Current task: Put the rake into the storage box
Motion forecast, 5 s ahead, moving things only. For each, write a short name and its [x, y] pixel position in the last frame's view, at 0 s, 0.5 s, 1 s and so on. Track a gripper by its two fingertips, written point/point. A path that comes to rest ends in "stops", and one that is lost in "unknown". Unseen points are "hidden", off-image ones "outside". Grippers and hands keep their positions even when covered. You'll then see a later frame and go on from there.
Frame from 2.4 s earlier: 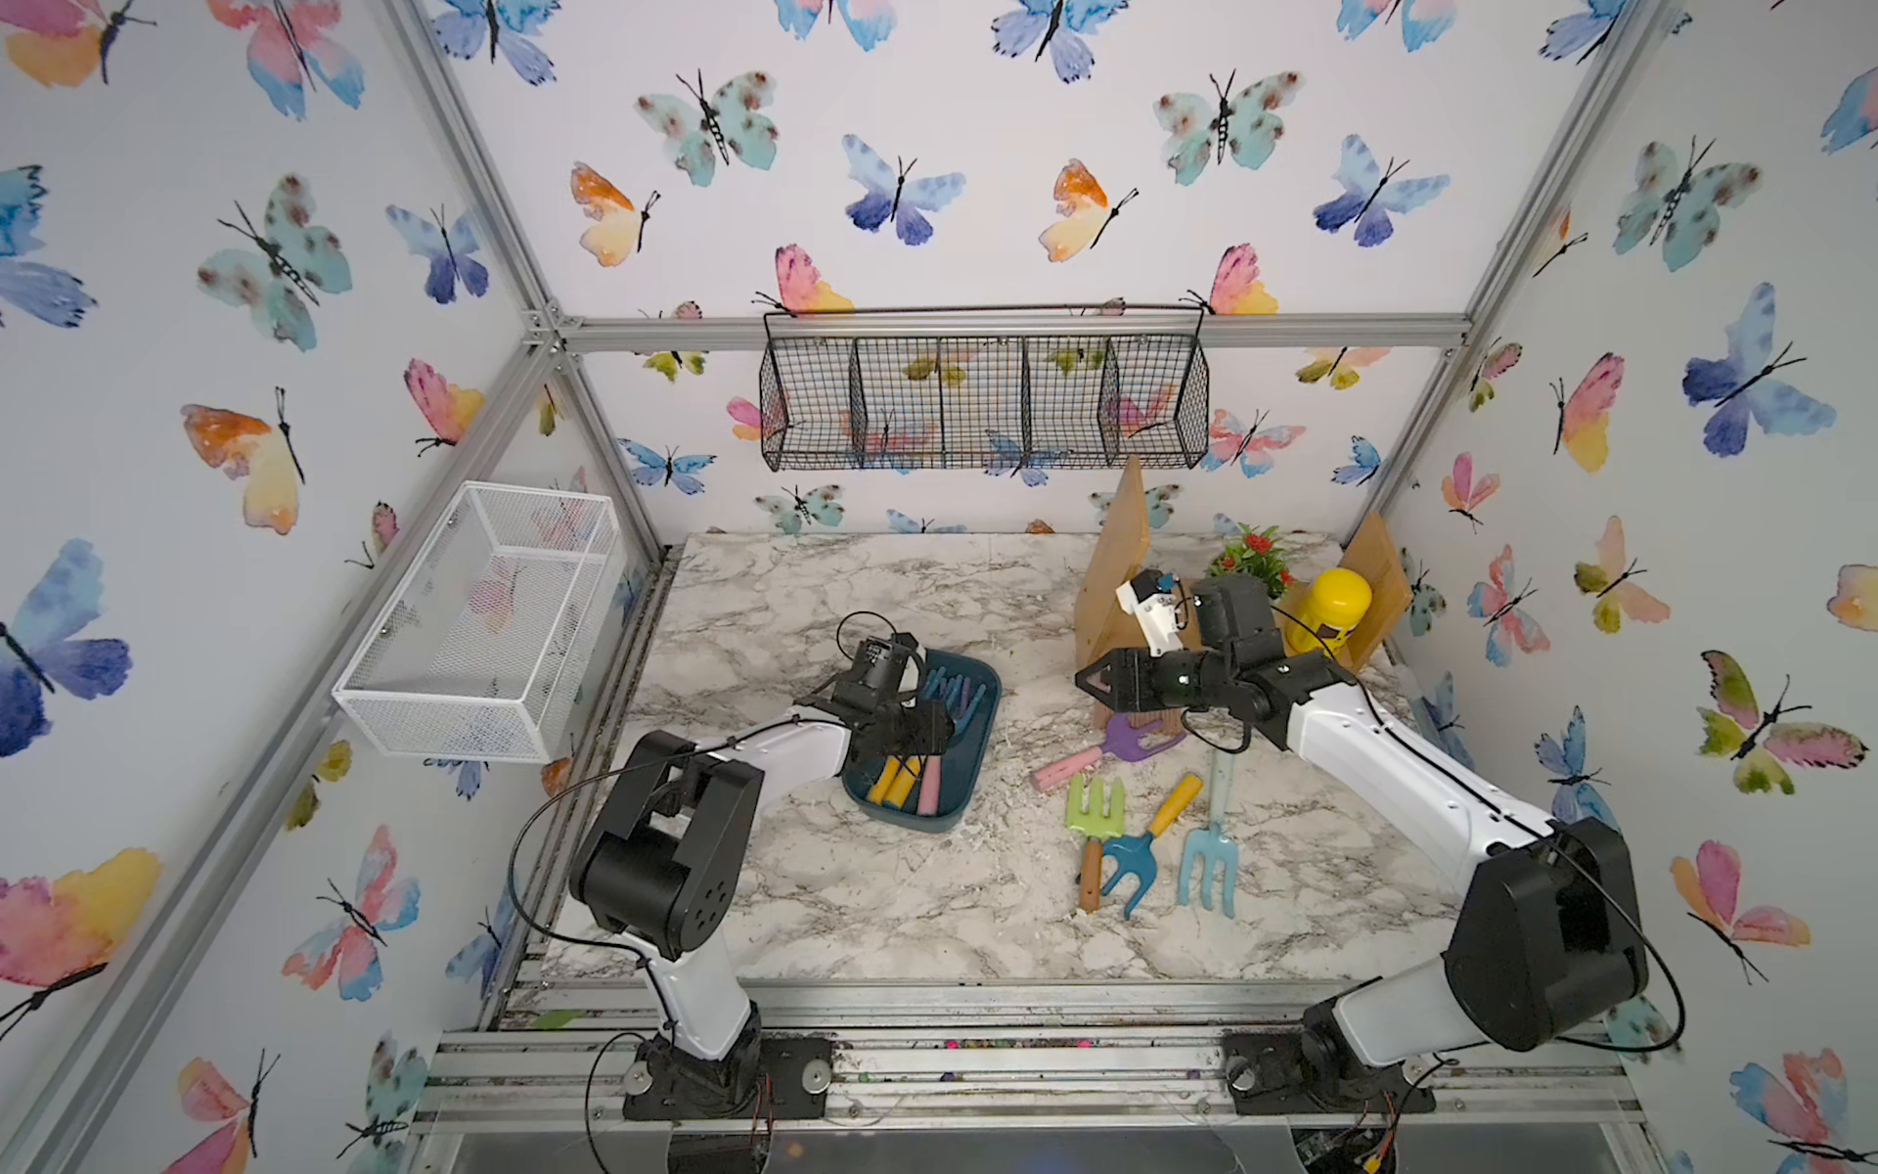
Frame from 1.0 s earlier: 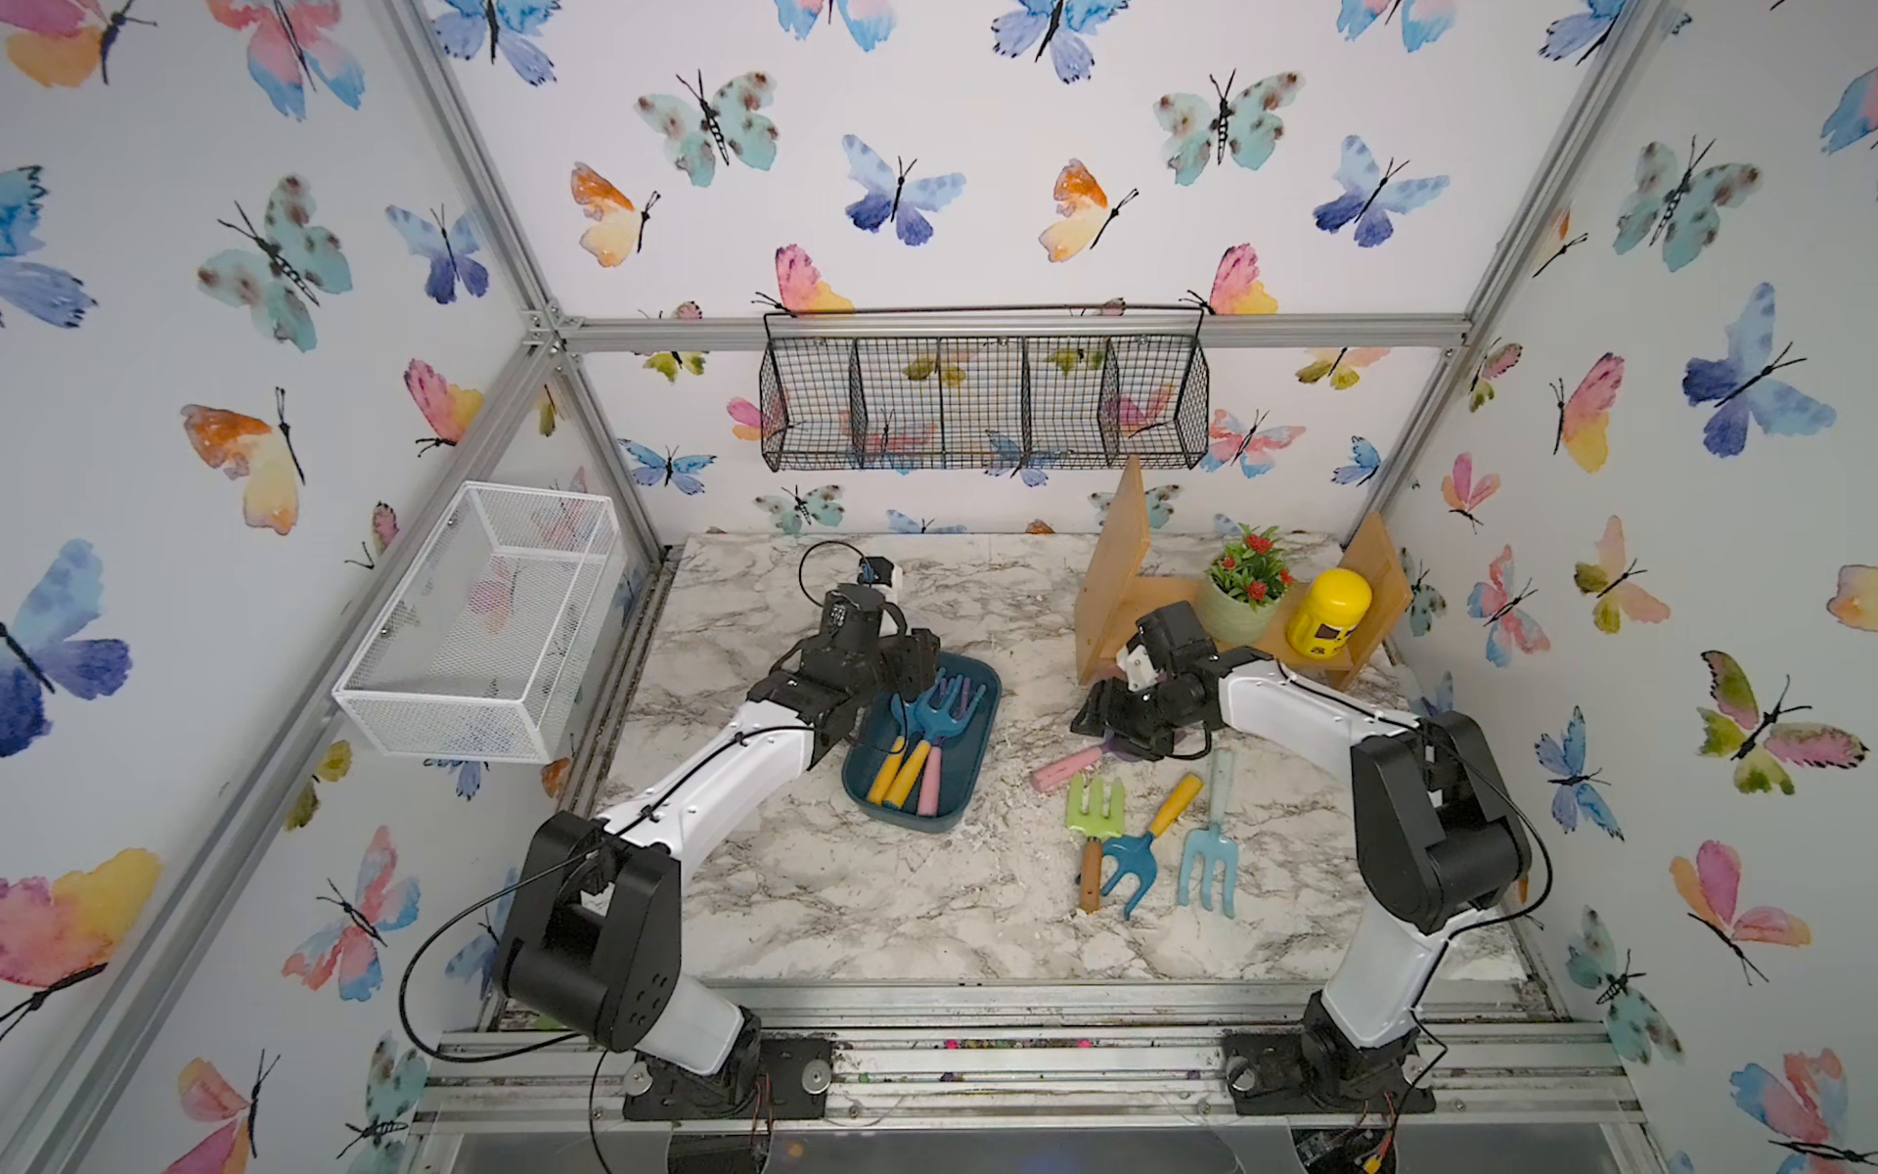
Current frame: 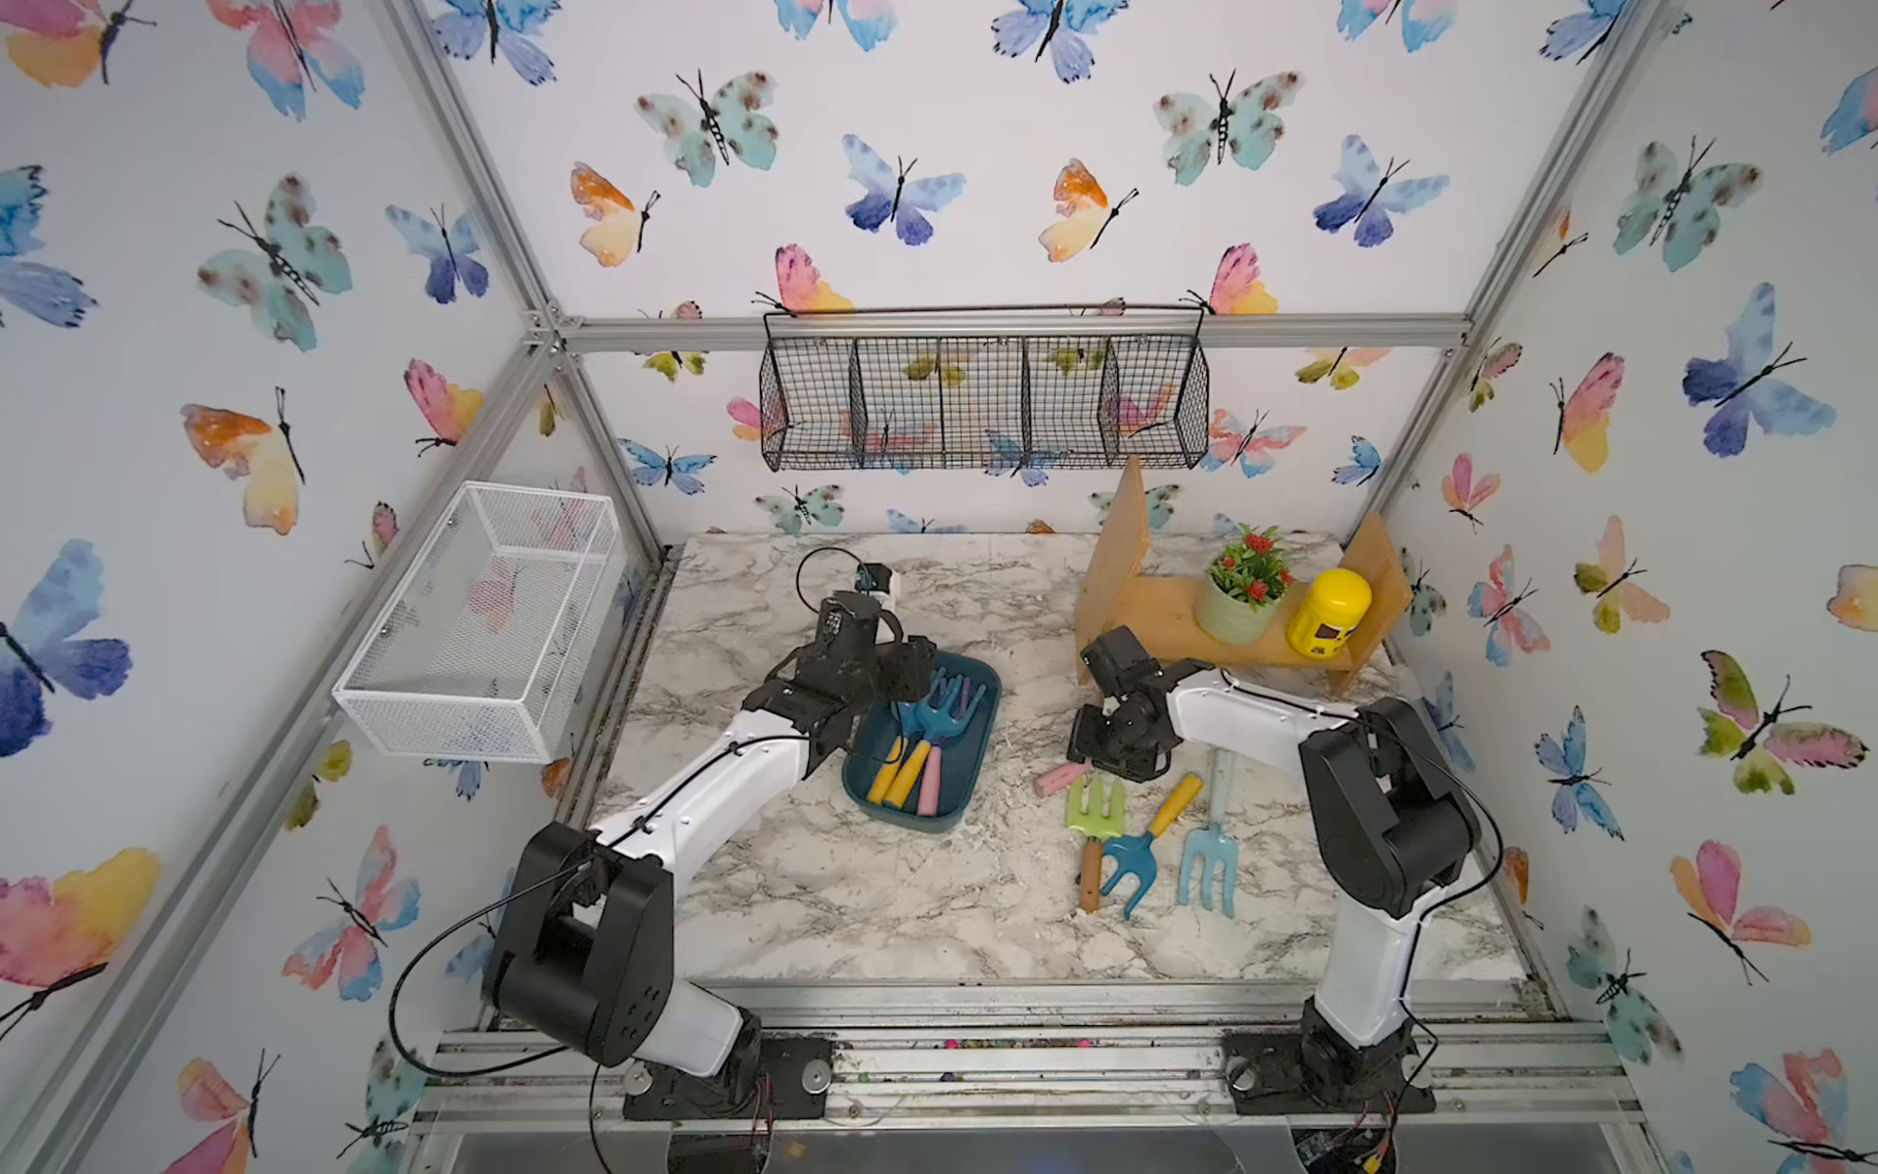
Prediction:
purple rake with pink handle: [1109, 751] [1122, 758] [1133, 754] [1089, 704] [1059, 669] [1033, 655] [1023, 649] [1013, 643] [996, 642] [971, 647] [945, 652]
left gripper: [939, 652]/[930, 687] [943, 650]/[935, 687] [951, 652]/[942, 687] [983, 675]/[974, 707] [1015, 696]/[1004, 716] [1027, 701]/[1015, 722] [1028, 701]/[1017, 720] [1029, 701]/[1020, 717] [1017, 702]/[1009, 718] [984, 705]/[978, 721] [951, 707]/[948, 725]
right gripper: [1077, 737]/[1077, 763] [1100, 753]/[1097, 770] [1115, 751]/[1112, 766] [1071, 699]/[1071, 713] [1039, 669]/[1042, 681] [1009, 657]/[1015, 669] [1002, 655]/[1006, 668] [994, 653]/[997, 667] [999, 652]/[1003, 669] [1023, 652]/[1029, 675] [1047, 652]/[1056, 681]

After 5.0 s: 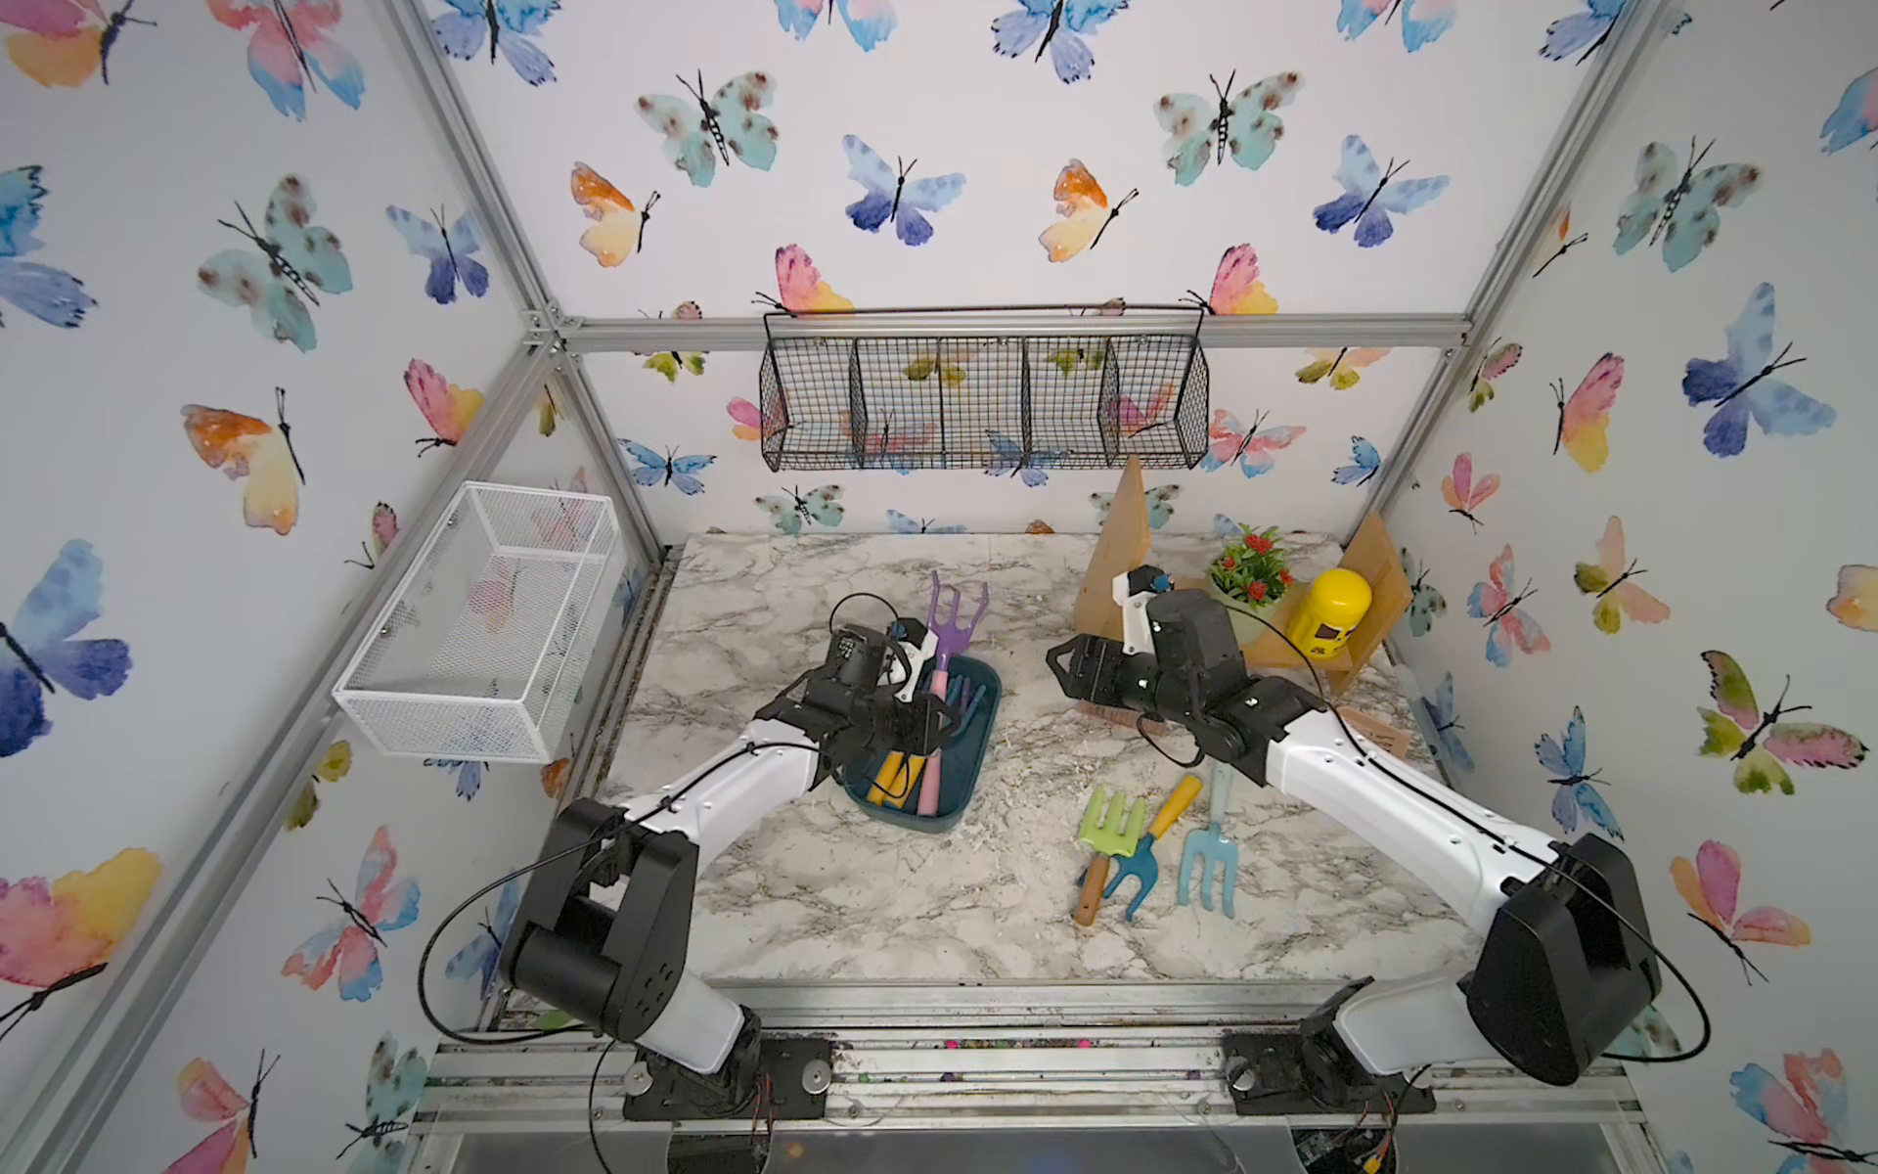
purple rake with pink handle: [945, 652] [947, 685] [948, 712] [942, 731] stops
green rake with wooden handle: [1106, 848] [1106, 848] [1106, 848] [1106, 848] [1106, 848] [1106, 848] [1103, 845] [1087, 825] [1044, 749] [1018, 704] [1013, 700]
blue rake with yellow handle: [1150, 845] [1150, 845] [1150, 845] [1150, 845] [1150, 845] [1150, 845] [1150, 845] [1129, 823] [1108, 811] stops
left gripper: [951, 707]/[948, 725] [951, 741]/[948, 758] [947, 764]/[942, 781] [947, 769]/[939, 798] [953, 714]/[944, 749] [959, 650]/[951, 685] [957, 657]/[951, 693] [959, 658]/[953, 693] [993, 671]/[987, 706] [1017, 681]/[1008, 711] [1012, 676]/[1005, 699]
right gripper: [1048, 652]/[1056, 681] [1050, 664]/[1059, 693] [1051, 669]/[1059, 699] [1051, 669]/[1059, 699] [1067, 717]/[1067, 747] [1086, 784]/[1077, 813] [1086, 831]/[1077, 860] [1081, 829]/[1078, 844] [1040, 759]/[1039, 772] [1011, 716]/[1011, 728] [1004, 713]/[1006, 725]

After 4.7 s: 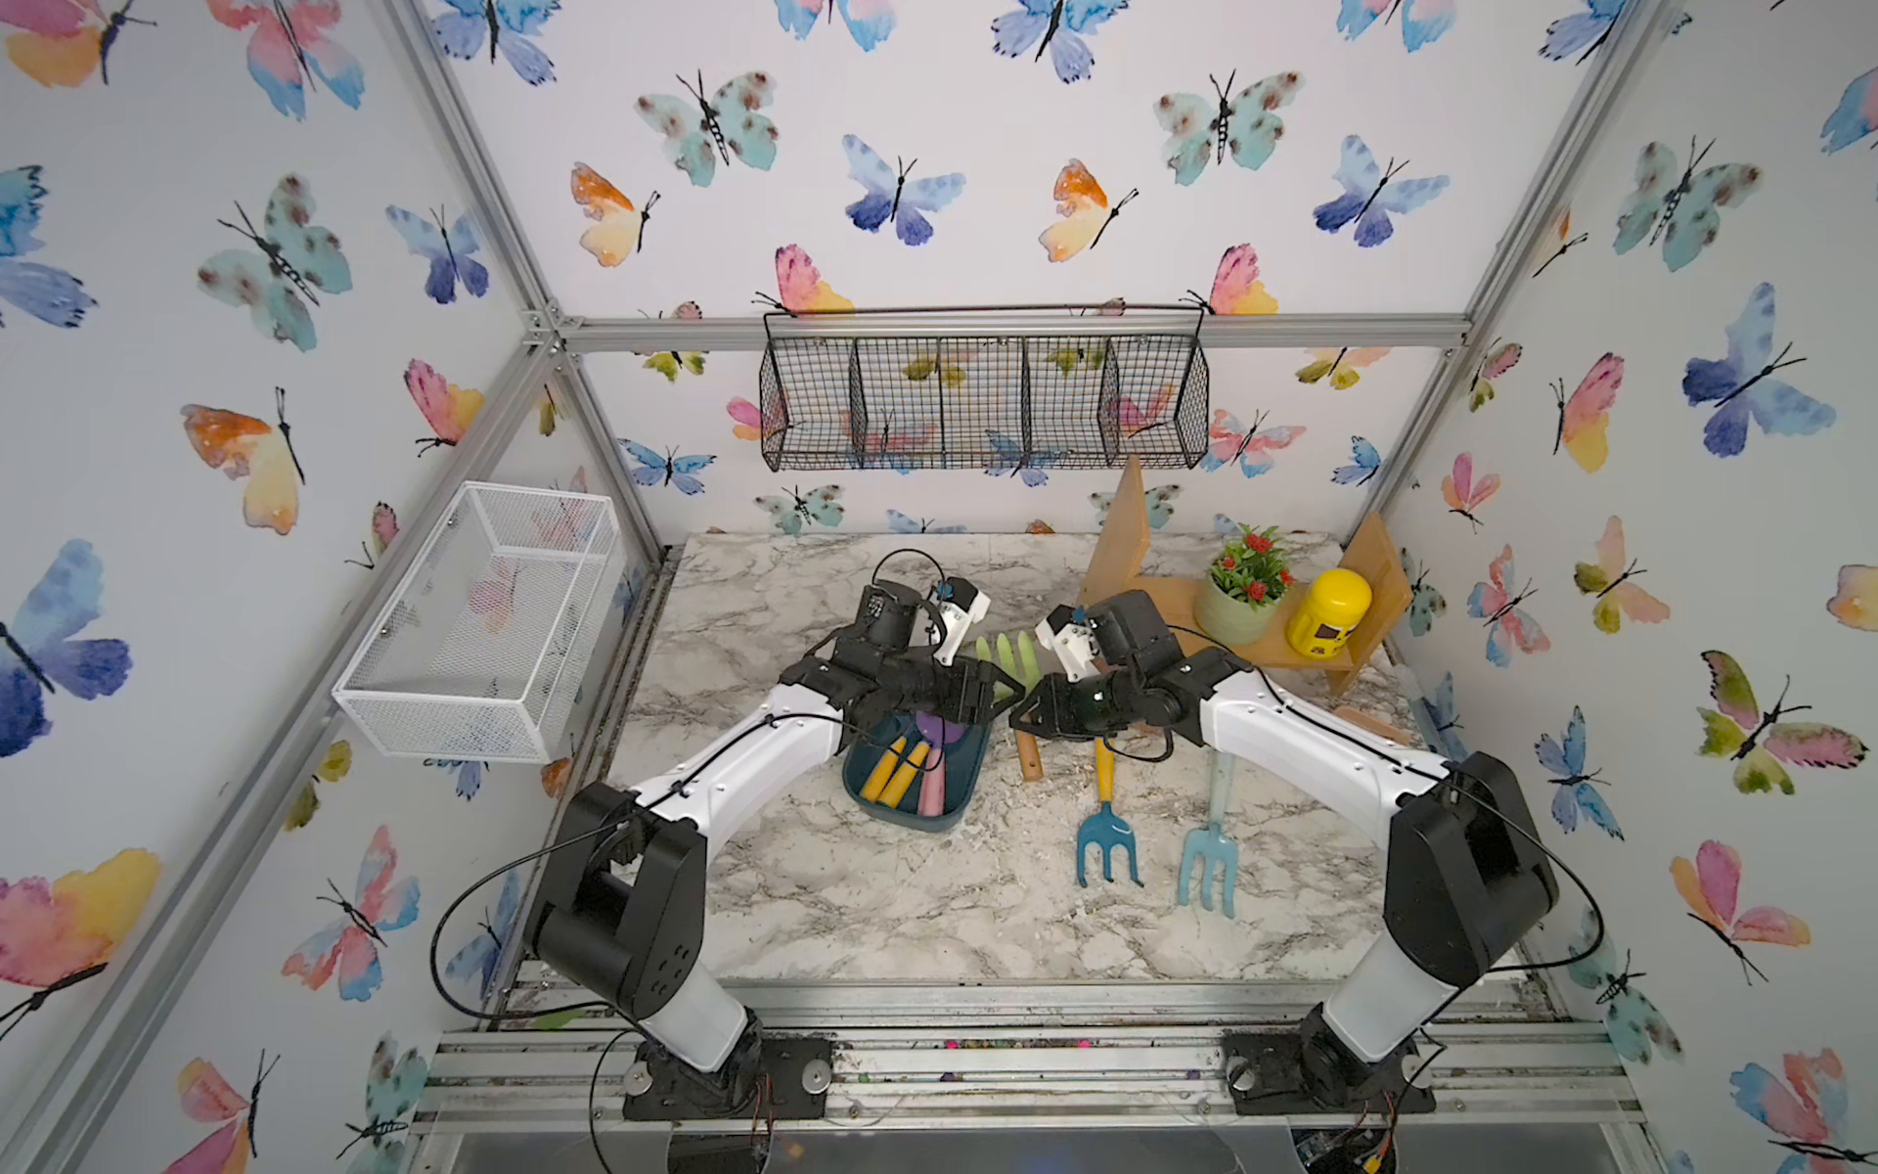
green rake with wooden handle: [1018, 701] [1009, 699] [1001, 681] [968, 690] [962, 732] [957, 755] stops
blue rake with yellow handle: [1106, 810] [1106, 810] [1106, 810] [1106, 810] [1106, 810] [1106, 810] [1106, 810] [1106, 810] [1096, 802] [1073, 784] [1035, 761]
left gripper: [1021, 681]/[1012, 707] [1006, 672]/[1001, 693] [1009, 666]/[1006, 681] [986, 675]/[983, 690] [971, 719]/[968, 734] [972, 708]/[965, 738] [964, 675]/[958, 710] [958, 665]/[952, 700] [971, 671]/[965, 703] [1003, 682]/[995, 707] [1019, 686]/[1008, 709]
right gripper: [1009, 713]/[1009, 725] [1001, 713]/[1004, 725] [980, 690]/[983, 704] [992, 684]/[998, 707] [998, 684]/[1002, 712] [1003, 690]/[1004, 715] [1062, 742]/[1058, 771] [1093, 775]/[1089, 800] [1085, 775]/[1082, 791] [1064, 758]/[1061, 770] [1026, 739]/[1027, 750]

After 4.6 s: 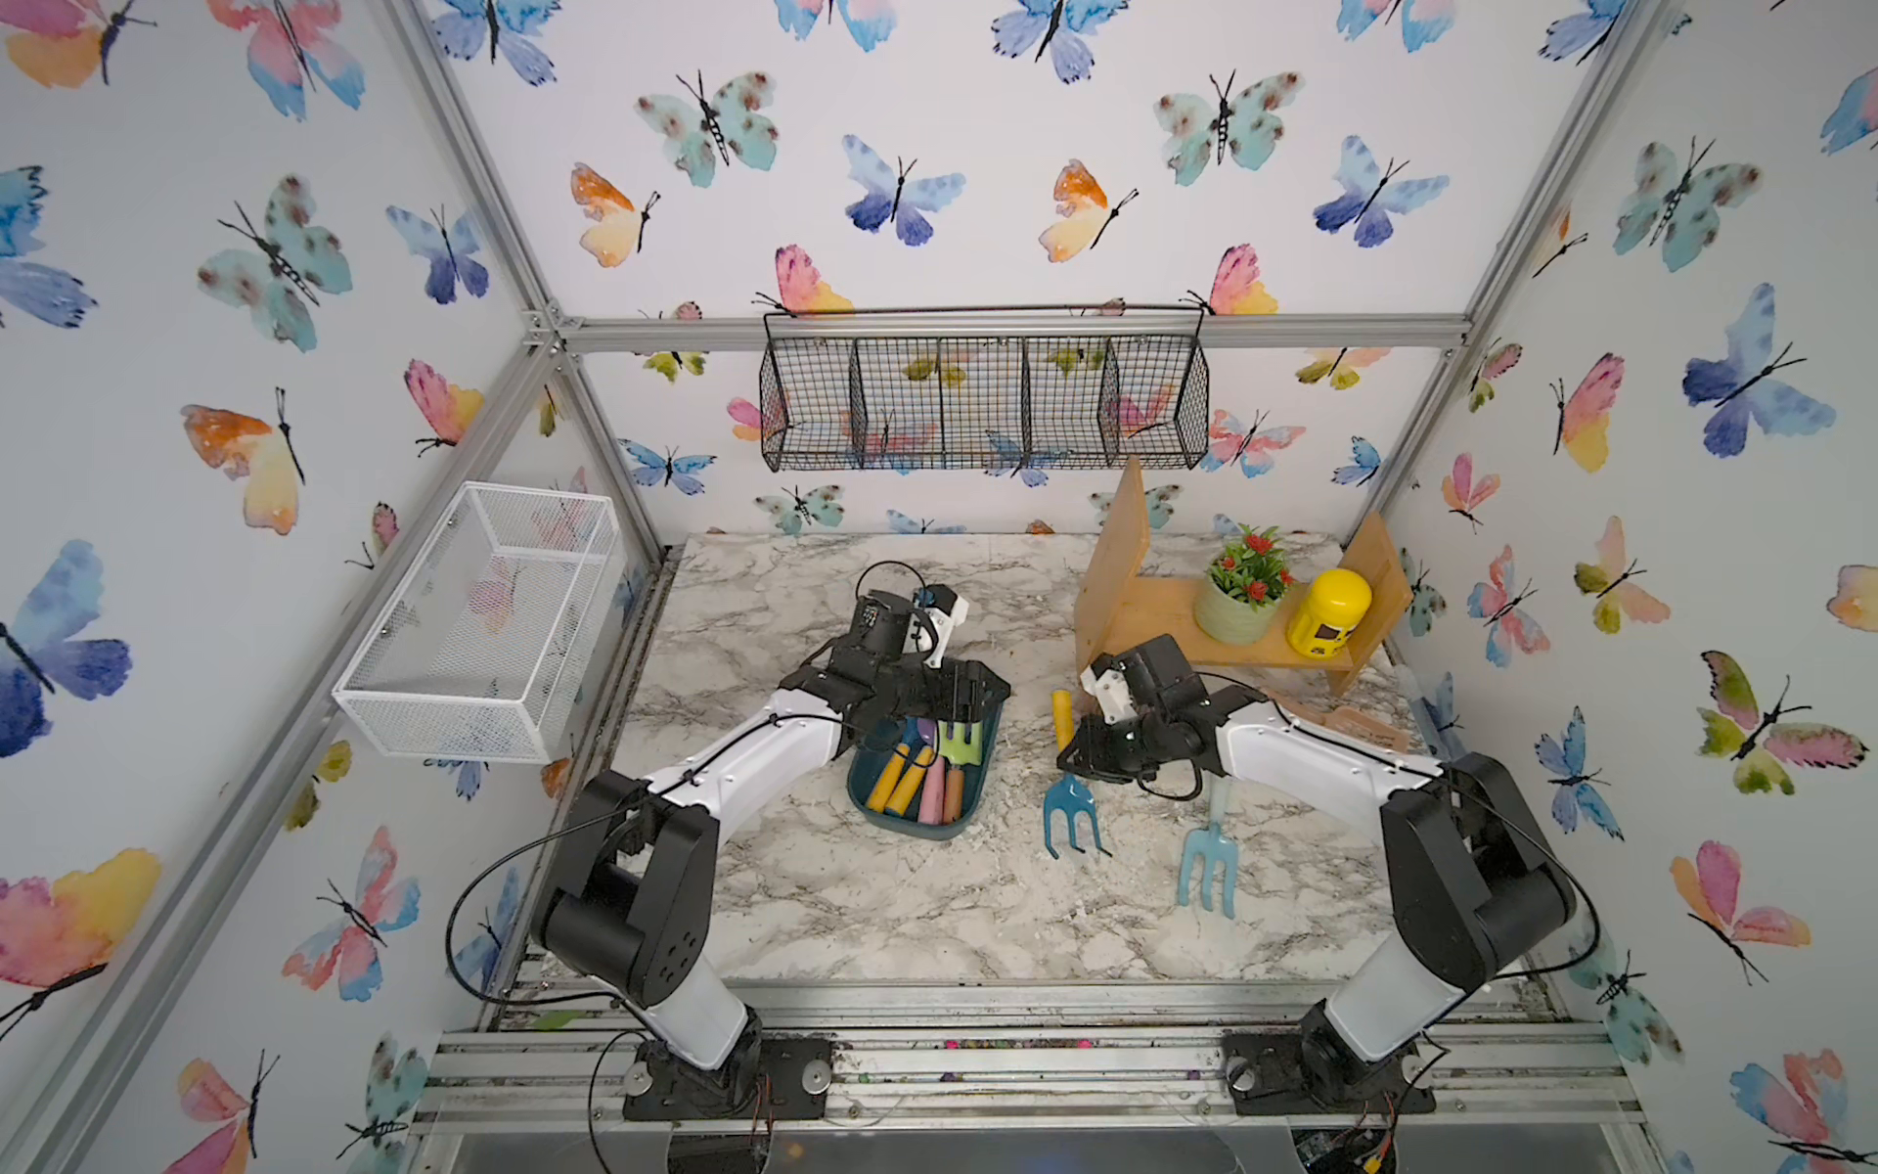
blue rake with yellow handle: [1068, 781] [1027, 756] [1002, 742] [969, 720] [918, 685] [918, 679] [933, 684] [948, 686] [959, 685] [962, 694] [961, 710]
left gripper: [1009, 684]/[1001, 707] [1022, 686]/[1010, 710] [1024, 682]/[1015, 700] [994, 665]/[990, 680] [941, 639]/[934, 655] [924, 615]/[916, 632] [927, 621]/[918, 638] [938, 630]/[929, 646] [947, 630]/[938, 647] [941, 634]/[932, 655] [926, 644]/[915, 669]
right gripper: [1059, 754]/[1056, 766] [1018, 735]/[1020, 746] [990, 714]/[994, 728] [989, 704]/[994, 724] [997, 698]/[1001, 722] [974, 697]/[981, 723] [942, 706]/[950, 728] [954, 711]/[963, 730] [965, 711]/[974, 729] [971, 720]/[978, 737] [976, 737]/[980, 753]

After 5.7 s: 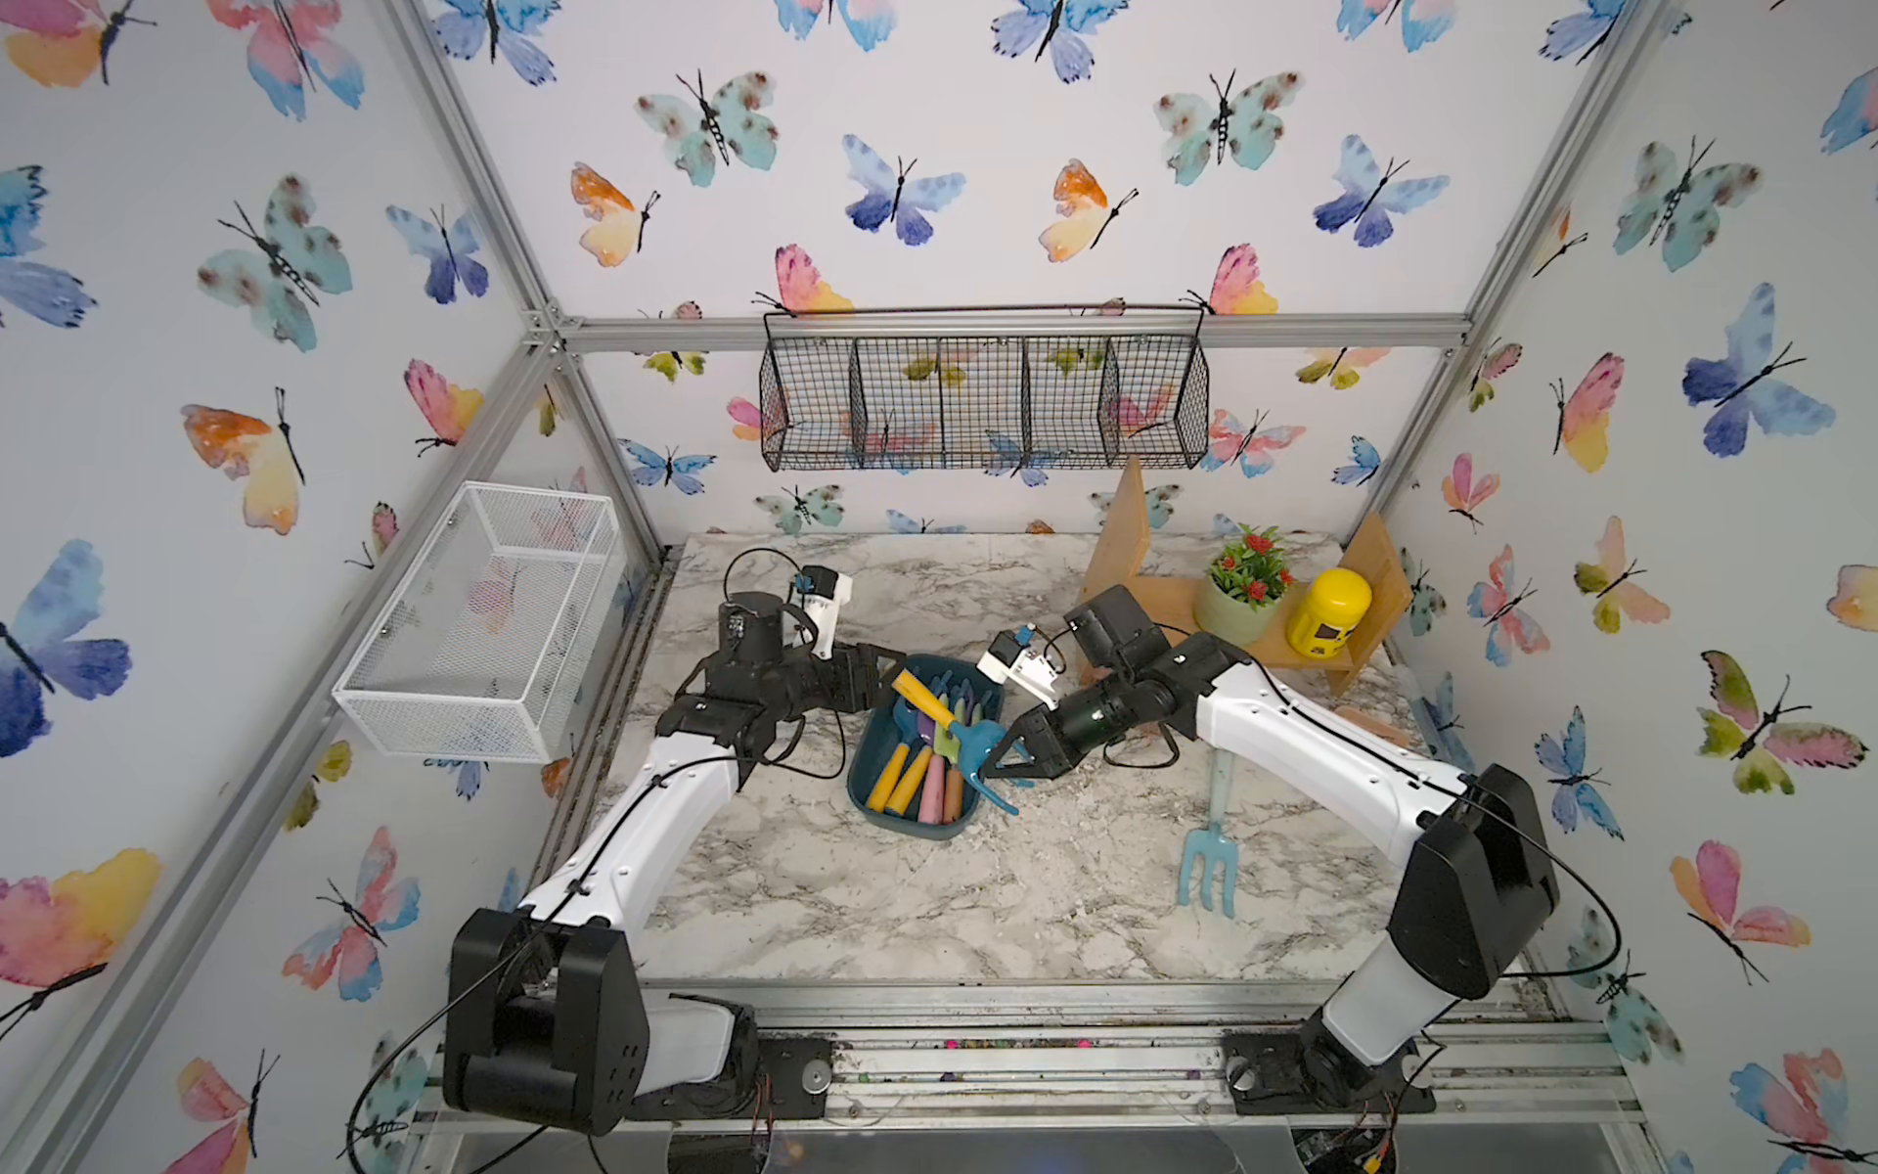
blue rake with yellow handle: [959, 734] [958, 730] [957, 726] [940, 680] [923, 630] [926, 622] [960, 611] [969, 636] [965, 656] stops
left gripper: [904, 657]/[892, 690] [904, 660]/[892, 688] [904, 663]/[892, 687] [888, 628]/[877, 653] [867, 593]/[858, 624] [857, 603]/[857, 638] [888, 588]/[887, 623] [900, 612]/[896, 646] [898, 629]/[891, 663] stops
right gripper: [983, 760]/[983, 775] [983, 758]/[983, 772] [983, 755]/[983, 769] [996, 722]/[1003, 741] [1007, 683]/[1022, 704] [994, 656]/[1012, 676] [980, 647]/[998, 666] [985, 634]/[1001, 655] stops

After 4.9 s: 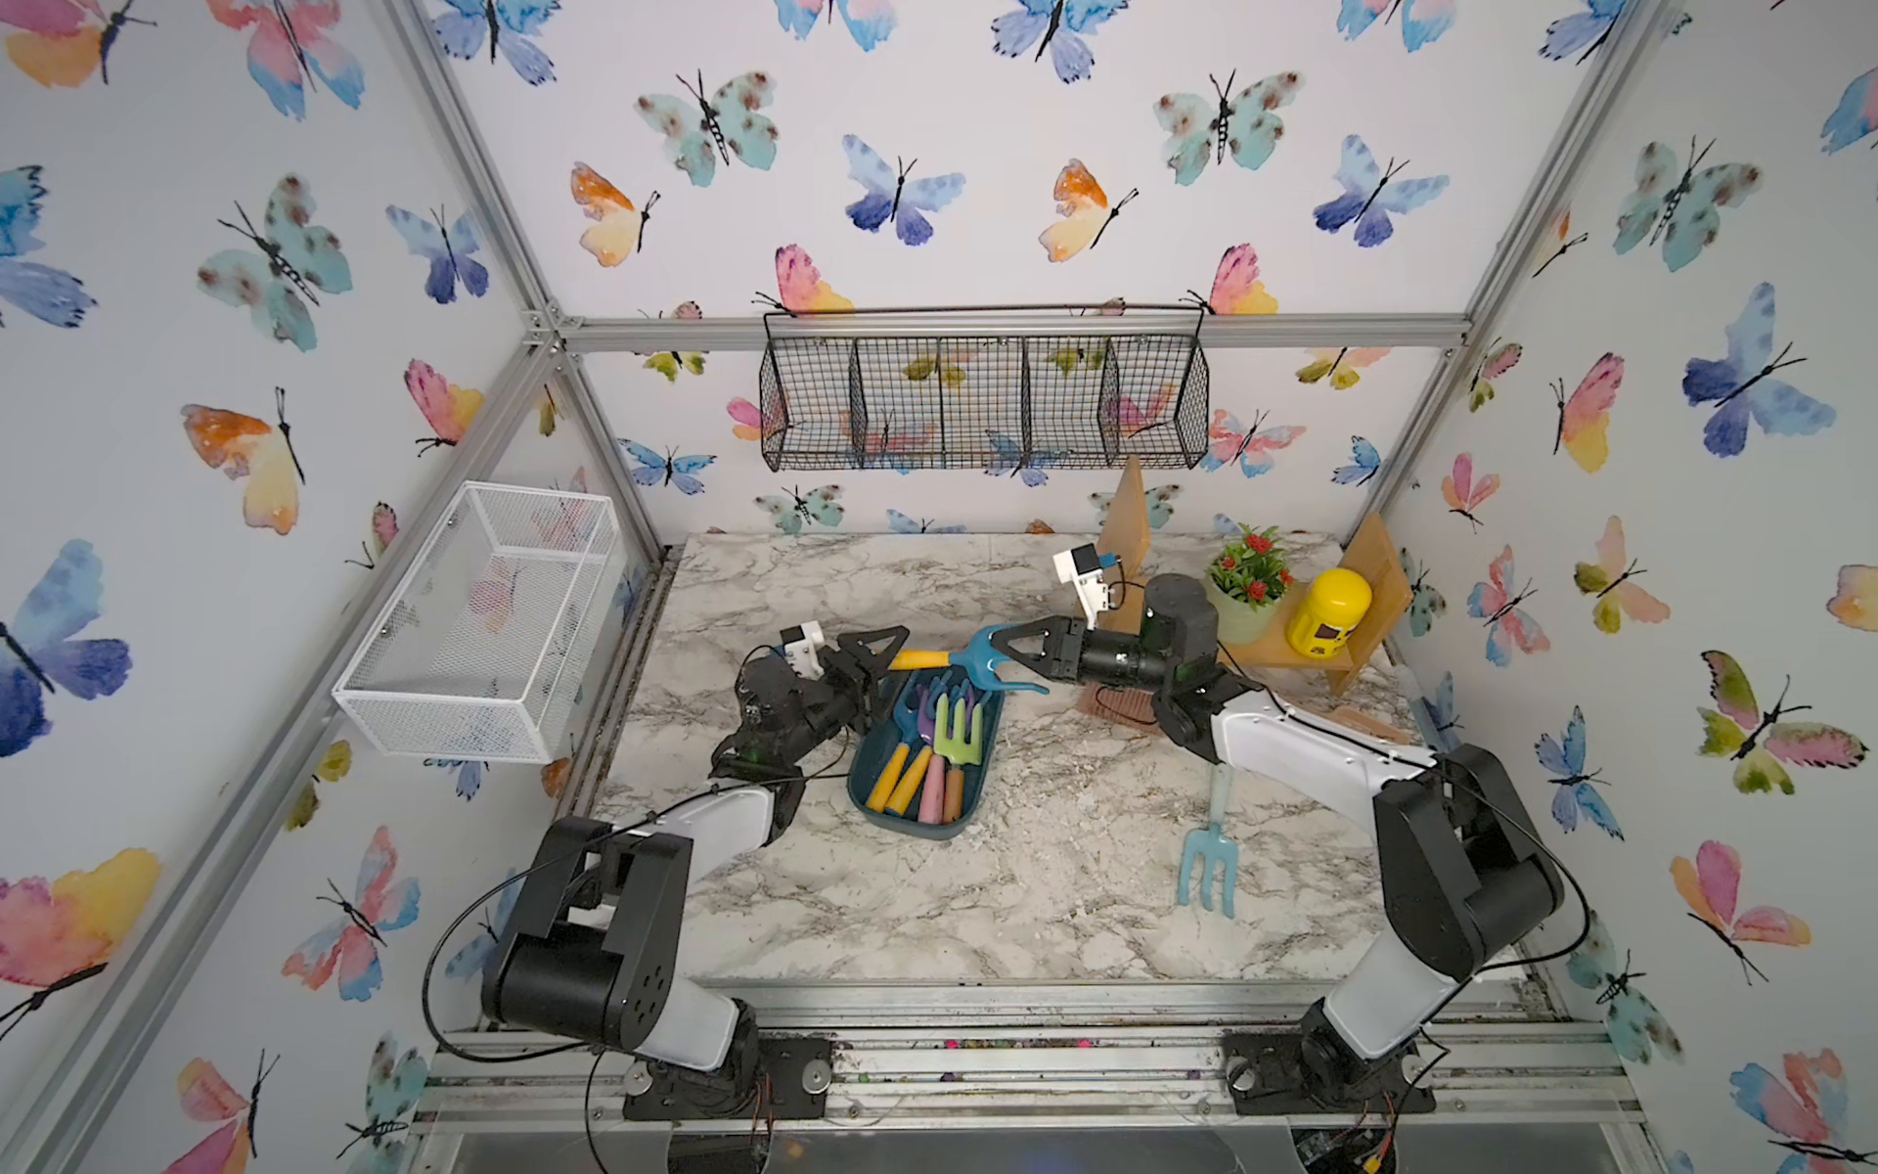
blue rake with yellow handle: [965, 657] [971, 652] [974, 663] [978, 669] [981, 678] [981, 679] [972, 679] [952, 654] [924, 609] [979, 623] [995, 625]
left gripper: [907, 628]/[901, 678] [909, 621]/[892, 647] [904, 649]/[889, 672] [912, 668]/[894, 693] [918, 684]/[900, 710] [925, 684]/[909, 708] [912, 683]/[901, 708] [894, 658]/[885, 686] [886, 624]/[873, 653] [941, 635]/[927, 661] [957, 640]/[942, 666]
right gripper: [992, 634]/[1004, 652] [995, 643]/[1004, 658] [1006, 655]/[1015, 669] [1014, 655]/[1021, 670] [1016, 660]/[1025, 675] [1019, 662]/[1028, 677] [1016, 668]/[1025, 685] [1044, 667]/[1055, 688] [1060, 648]/[1068, 678] [1026, 606]/[1032, 638] [1021, 593]/[1045, 628]

